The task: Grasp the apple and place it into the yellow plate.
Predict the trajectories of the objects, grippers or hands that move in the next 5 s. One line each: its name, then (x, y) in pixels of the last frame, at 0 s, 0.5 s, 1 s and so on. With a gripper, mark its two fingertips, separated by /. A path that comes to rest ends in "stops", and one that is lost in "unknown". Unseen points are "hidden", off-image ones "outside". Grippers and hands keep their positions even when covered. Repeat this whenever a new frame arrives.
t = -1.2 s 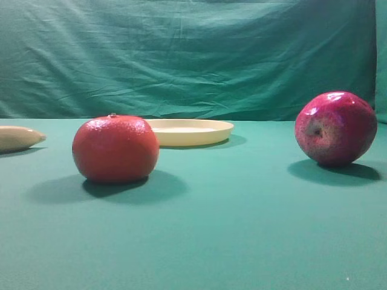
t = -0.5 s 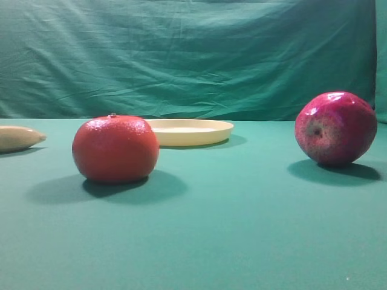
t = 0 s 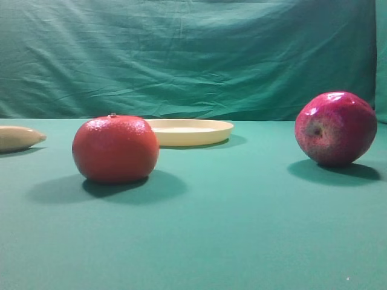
red apple: (336, 129) (336, 129) (336, 129) (336, 129) (336, 129) (336, 129) (336, 129) (336, 129) (340, 125) (286, 111) (226, 109)
black robot gripper: outside outside outside outside outside outside outside (312, 109)/(366, 103) (306, 150)/(361, 140) (253, 123)/(306, 117) (194, 103)/(245, 101)

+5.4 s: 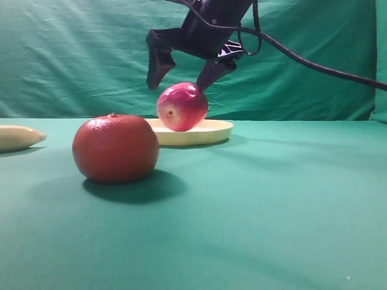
red apple: (182, 107) (202, 112) (191, 112) (189, 112) (190, 112) (192, 113) stops

